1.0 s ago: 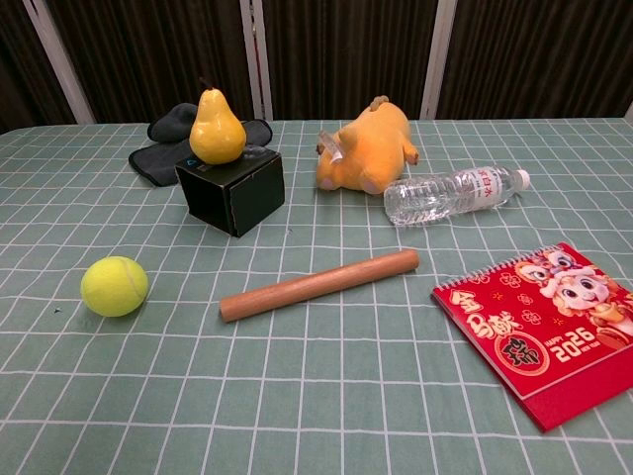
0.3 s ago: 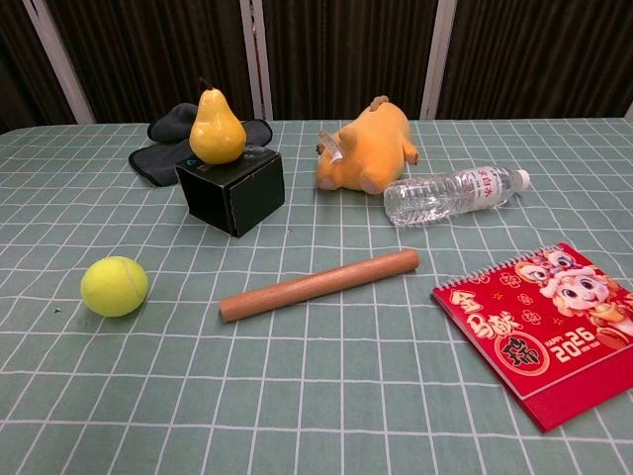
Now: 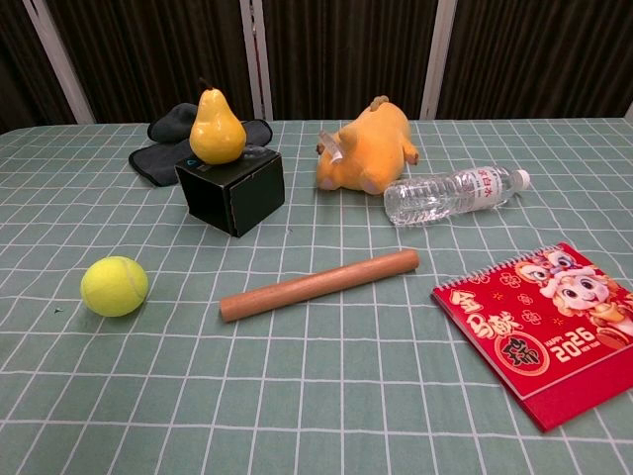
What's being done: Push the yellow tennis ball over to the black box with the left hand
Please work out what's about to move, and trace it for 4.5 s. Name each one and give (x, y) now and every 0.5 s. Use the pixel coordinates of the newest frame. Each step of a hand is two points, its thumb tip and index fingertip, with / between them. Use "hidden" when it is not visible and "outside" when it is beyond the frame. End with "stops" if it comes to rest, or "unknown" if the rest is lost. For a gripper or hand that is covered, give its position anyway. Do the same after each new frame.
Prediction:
yellow tennis ball: (115, 286) (115, 286) (115, 286) (152, 266) (168, 246) (182, 227) (198, 211) (216, 197) (224, 192) (222, 195)
left robot hand: outside (49, 359)/(54, 354) (79, 357)/(84, 351) (111, 321)/(116, 316) (137, 296)/(142, 291) (155, 275)/(160, 270) (175, 257)/(181, 253) (188, 253)/(205, 229) (184, 256)/(215, 202) outside

